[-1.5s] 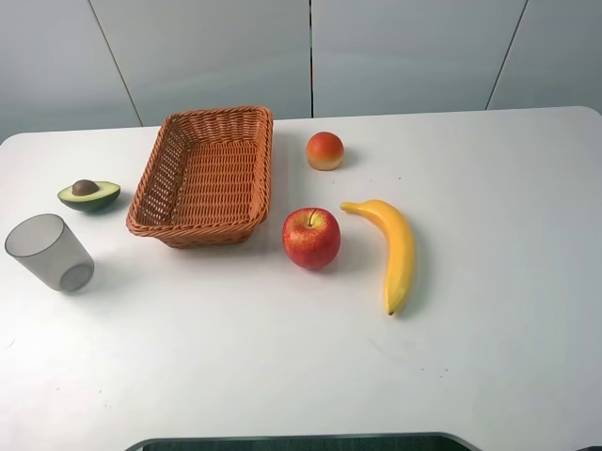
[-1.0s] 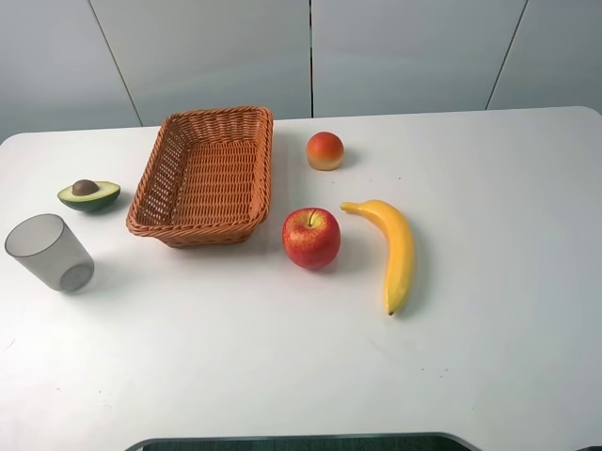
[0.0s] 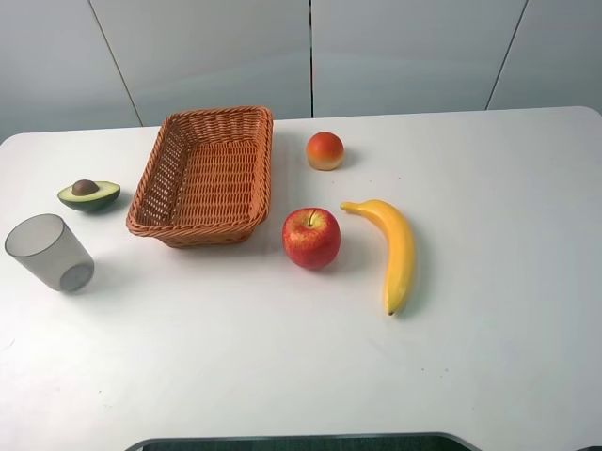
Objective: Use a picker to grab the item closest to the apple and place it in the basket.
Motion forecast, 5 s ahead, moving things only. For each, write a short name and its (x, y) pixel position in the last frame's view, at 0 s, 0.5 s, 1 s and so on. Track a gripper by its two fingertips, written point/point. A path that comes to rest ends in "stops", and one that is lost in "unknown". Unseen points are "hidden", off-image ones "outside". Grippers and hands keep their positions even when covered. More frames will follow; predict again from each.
yellow banana: (395, 244) (395, 244) (395, 244) (395, 244) (395, 244) (396, 244) (398, 245) (400, 244) (402, 237) (405, 200) (373, 141)
black robot gripper: outside outside outside (391, 209)/(472, 206) (380, 237)/(454, 232) (373, 261)/(435, 255) (389, 263)/(421, 258) (390, 261)/(422, 257) (392, 254)/(425, 251) (394, 218)/(430, 216) (360, 161)/(400, 157)

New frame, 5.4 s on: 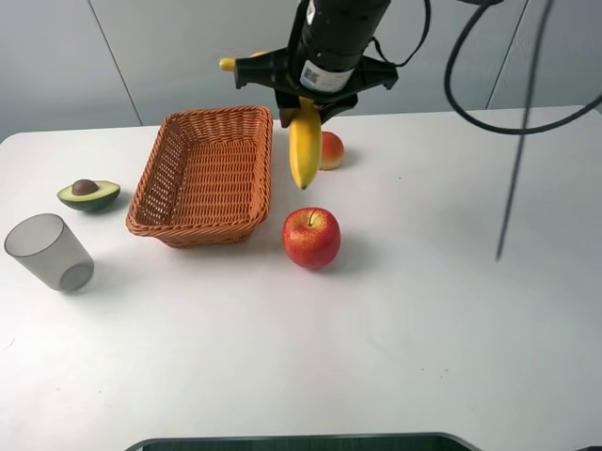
yellow banana: (295, 107) (247, 87) (225, 77) (217, 112) (222, 156) (235, 166) stops
black robot gripper: (284, 128)/(321, 123) (239, 108)/(272, 105) (217, 100)/(248, 98) (209, 130)/(240, 128) (204, 137)/(251, 135) (216, 126)/(272, 119) (333, 150)/(393, 146) (476, 171)/(548, 176) outside outside outside

